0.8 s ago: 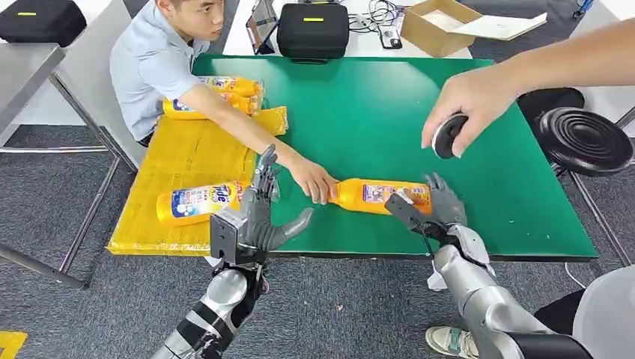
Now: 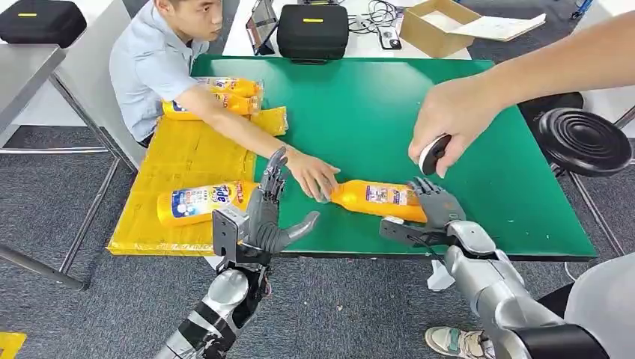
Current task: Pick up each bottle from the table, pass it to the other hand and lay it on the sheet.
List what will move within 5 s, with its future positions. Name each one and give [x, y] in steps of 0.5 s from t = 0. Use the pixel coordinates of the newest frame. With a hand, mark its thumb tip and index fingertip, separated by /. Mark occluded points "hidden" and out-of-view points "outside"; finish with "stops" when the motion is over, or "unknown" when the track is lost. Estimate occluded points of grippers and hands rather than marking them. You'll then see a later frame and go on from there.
orange detergent bottle: [383, 199] [382, 198] [373, 196] [380, 180] [364, 176] [270, 216] [240, 226] [244, 230] [247, 234] [217, 202] [227, 181]
orange detergent bottle: [206, 201] [206, 201] [189, 152] [187, 137] [187, 126] stops
white and black handheld scanner: [436, 152] [450, 153] [589, 82] hidden hidden hidden hidden hidden hidden hidden [539, 160]
left robot hand: [317, 213]/[284, 148] [316, 212]/[281, 149] [298, 214]/[254, 153] [283, 229]/[248, 170] [274, 241]/[244, 187] [283, 247]/[249, 195] [281, 250]/[253, 185] [278, 255]/[253, 196] [275, 261]/[254, 207] [250, 222]/[210, 195] [240, 204]/[210, 165]
right robot hand: [404, 220]/[413, 181] [405, 218]/[415, 187] [398, 224]/[410, 193] [390, 219]/[414, 183] [368, 224]/[397, 181] [300, 263]/[312, 206] [273, 273]/[281, 213] [275, 282]/[275, 213] [277, 290]/[269, 212] [317, 277]/[320, 212] [344, 263]/[351, 204]
human hand on the left: [339, 171]/[334, 192] [241, 184]/[244, 202] [209, 143]/[204, 158] [207, 156]/[202, 168] [206, 166]/[200, 176] [209, 165]/[203, 175] [205, 165]/[199, 174] [181, 160]/[175, 169] [157, 156]/[152, 164] [155, 151]/[151, 159] [149, 150]/[145, 159]
human hand on the right: [440, 176]/[414, 162] [455, 176]/[430, 164] [580, 105]/[543, 116] outside outside outside outside outside outside outside [531, 114]/[495, 123]

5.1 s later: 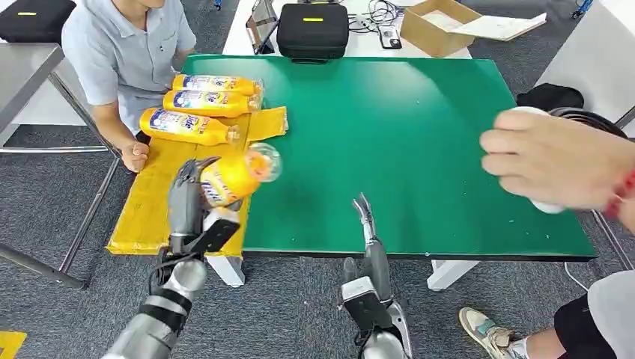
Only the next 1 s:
orange detergent bottle: [231, 178] [212, 184] [215, 193]
white and black handheld scanner: [539, 160] [520, 155] [548, 144]
left robot hand: [239, 201]/[212, 159] [223, 201]/[209, 164] [228, 211]/[221, 164]
right robot hand: [348, 260]/[355, 201] [323, 270]/[322, 216] [316, 271]/[312, 221]
human hand on the right: [531, 114]/[495, 123] [506, 118]/[473, 129] [556, 109]/[498, 127]

